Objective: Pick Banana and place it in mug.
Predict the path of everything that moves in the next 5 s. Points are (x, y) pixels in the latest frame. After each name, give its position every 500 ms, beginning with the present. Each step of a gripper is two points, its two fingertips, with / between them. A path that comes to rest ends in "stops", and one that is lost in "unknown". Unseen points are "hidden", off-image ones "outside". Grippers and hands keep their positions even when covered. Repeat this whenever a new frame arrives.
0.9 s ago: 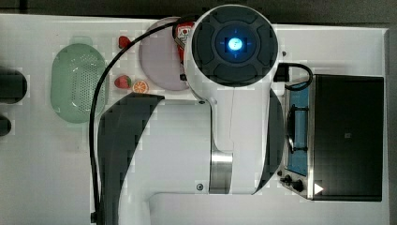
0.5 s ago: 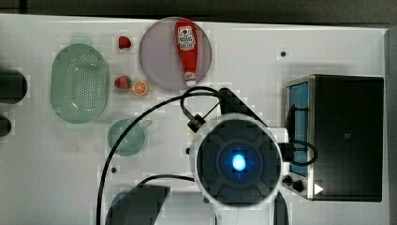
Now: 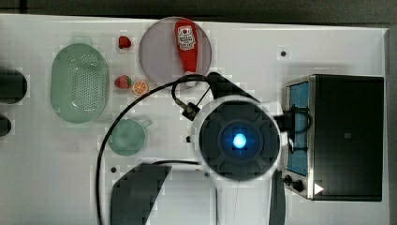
gripper: (234, 141)/(200, 117) (230, 120)/(199, 114) (222, 121)/(196, 126) (217, 131)/(194, 139) (209, 138)/(197, 142) (212, 130)/(203, 133) (233, 124)/(219, 127) (194, 128)/(180, 129) (125, 146)/(111, 145) (114, 137)/(102, 133) (140, 150)/(119, 142)

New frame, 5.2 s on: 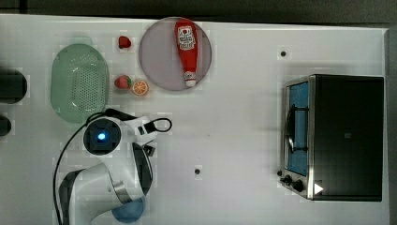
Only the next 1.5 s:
gripper: (144, 148)/(119, 139) (139, 135)/(110, 123) (186, 131)/(154, 108) (274, 149)/(244, 111)

